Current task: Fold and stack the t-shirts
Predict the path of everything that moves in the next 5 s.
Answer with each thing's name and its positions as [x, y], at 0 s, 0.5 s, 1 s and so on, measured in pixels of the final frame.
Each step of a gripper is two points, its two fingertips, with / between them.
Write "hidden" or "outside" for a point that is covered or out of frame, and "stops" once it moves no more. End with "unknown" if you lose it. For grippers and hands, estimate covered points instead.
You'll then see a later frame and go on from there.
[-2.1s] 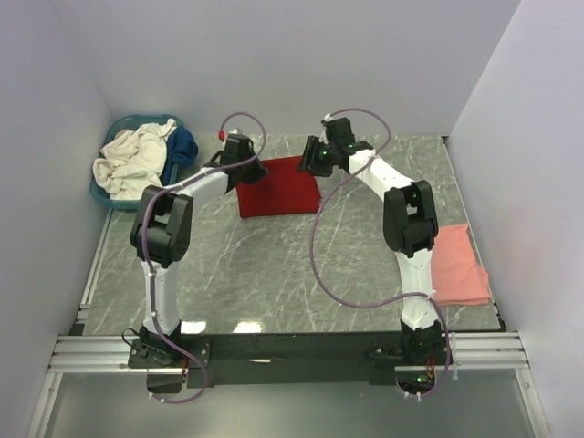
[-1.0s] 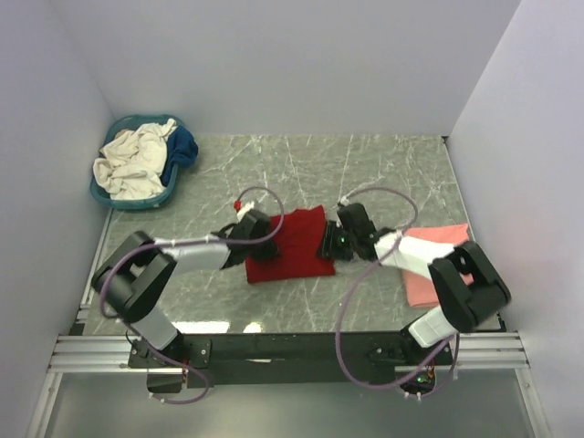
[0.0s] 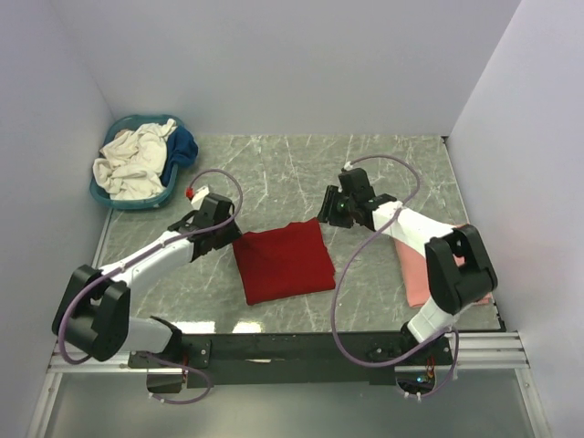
folded red t-shirt: [285, 261] [285, 261] [285, 261] [280, 249] [275, 241] [271, 242] [272, 243] [273, 244] [267, 250] [262, 250] [261, 250]
robot's left gripper: [229, 238]/[239, 232] [233, 239]/[242, 234] [240, 235]/[241, 235] [232, 227]/[232, 227] [220, 228]/[220, 228] [218, 219]/[226, 211] [275, 245]/[278, 244] [285, 260]/[287, 260] [269, 268]/[274, 267] [261, 268]/[266, 266] [261, 267]/[266, 265]
robot's right gripper: [317, 219]/[329, 222] [313, 222]/[324, 224] [311, 223]/[315, 224] [311, 208]/[311, 208] [299, 199]/[300, 199] [311, 188]/[320, 191] [310, 216]/[318, 218] [308, 214]/[320, 217] [301, 233]/[316, 234] [292, 248]/[309, 249] [292, 247]/[295, 247]

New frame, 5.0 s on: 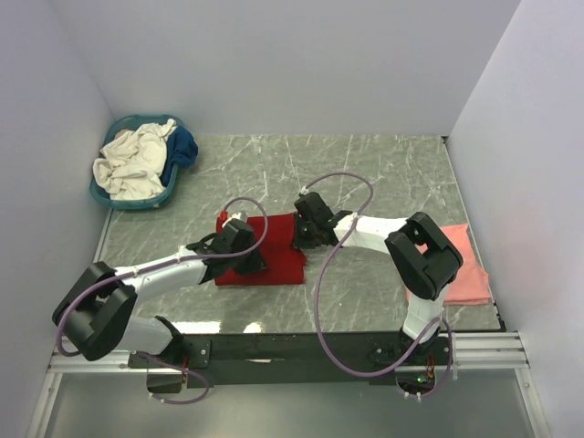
folded red t-shirt: [261, 250] [277, 242] [341, 201] [398, 198] [413, 202] [421, 208] [430, 214] [438, 214] [440, 214] [439, 219] [441, 250]
robot's left gripper: [261, 266]/[266, 265] [254, 234]/[260, 232] [254, 236]/[259, 234] [256, 236]/[261, 233] [254, 234]/[259, 232] [255, 234]/[259, 232] [255, 235]/[260, 233] [256, 235]/[261, 233] [257, 237]/[261, 235] [258, 240]/[263, 238] [269, 246]/[274, 245]
robot's right gripper: [293, 247]/[294, 247] [309, 234]/[309, 234] [369, 197]/[369, 197] [426, 203]/[426, 203] [441, 203]/[441, 203] [448, 206]/[448, 206] [454, 205]/[454, 205] [459, 199]/[459, 199] [458, 196]/[458, 196] [461, 202]/[461, 202] [454, 215]/[467, 242]

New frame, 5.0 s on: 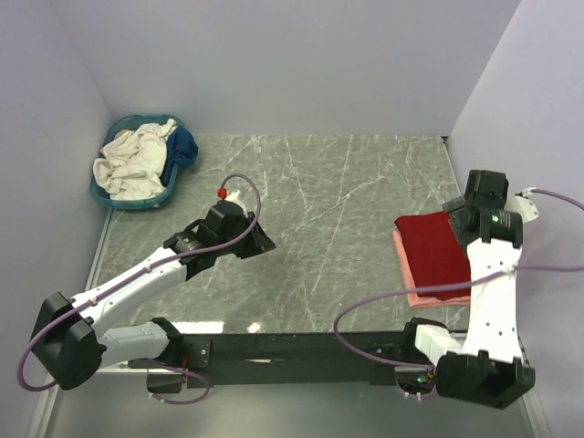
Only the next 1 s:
robot's left gripper: [270, 246]/[274, 245] [265, 243]/[271, 241] [244, 237]/[253, 234]
robot's right gripper: [454, 215]/[467, 243] [420, 212]/[437, 236] [315, 228]/[340, 235]

